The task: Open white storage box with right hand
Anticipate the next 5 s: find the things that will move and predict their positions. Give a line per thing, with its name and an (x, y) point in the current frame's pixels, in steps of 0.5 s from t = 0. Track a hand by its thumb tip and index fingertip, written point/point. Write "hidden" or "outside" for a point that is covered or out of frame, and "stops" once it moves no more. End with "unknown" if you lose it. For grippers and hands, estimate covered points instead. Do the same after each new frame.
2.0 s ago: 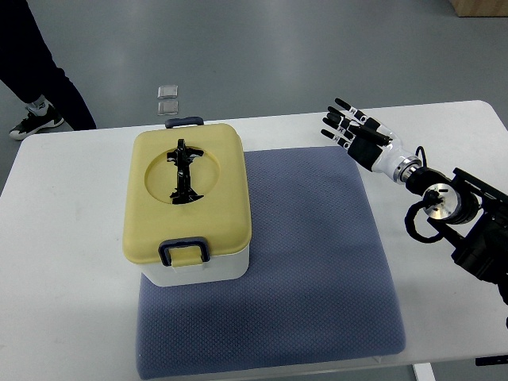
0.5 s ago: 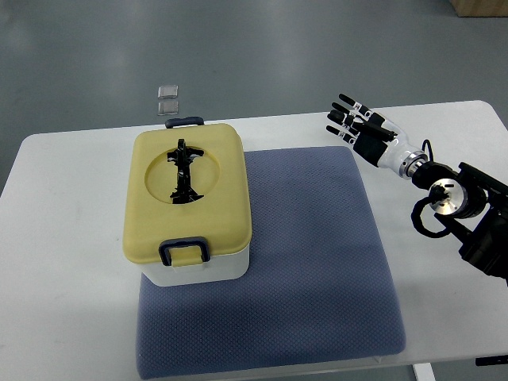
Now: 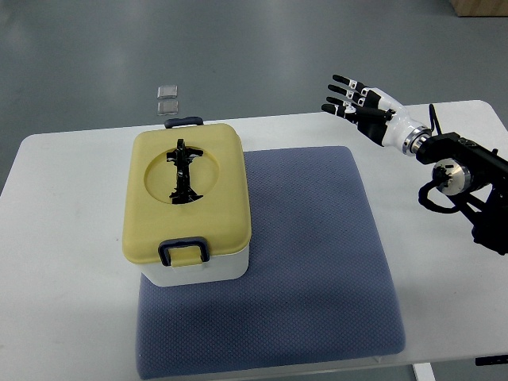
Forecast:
yellow box lid with black handle: (187, 192) (187, 192) (187, 192) (187, 192) (187, 192) (187, 192) (187, 192) (187, 192) (187, 192) (186, 192) (185, 165)
right robot hand: (325, 108)/(333, 77) (298, 87)/(300, 33) (256, 114)/(208, 47) (226, 156)/(146, 130) (217, 171)/(134, 170) (212, 174)/(134, 170) (212, 171)/(137, 163) (207, 170)/(134, 162) (199, 168)/(148, 167) (192, 165)/(162, 171) (196, 128)/(169, 131)

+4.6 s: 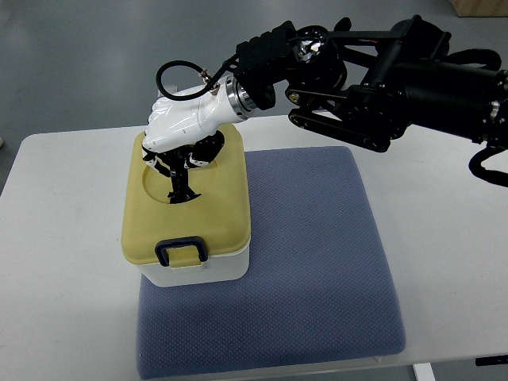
yellow box lid with black handle: (186, 192) (185, 158) (220, 134) (307, 127) (373, 132) (351, 177) (336, 198) (330, 205) (327, 210) stops
right robot hand: (190, 164)/(165, 172) (197, 119)/(171, 121) (240, 92)/(213, 90) (334, 92)/(309, 88) (405, 103)/(381, 98) (379, 150)/(357, 148) (357, 172)/(329, 162) (354, 180)/(305, 153) (345, 169)/(294, 122) (328, 130)/(306, 58) (325, 88)/(335, 49)

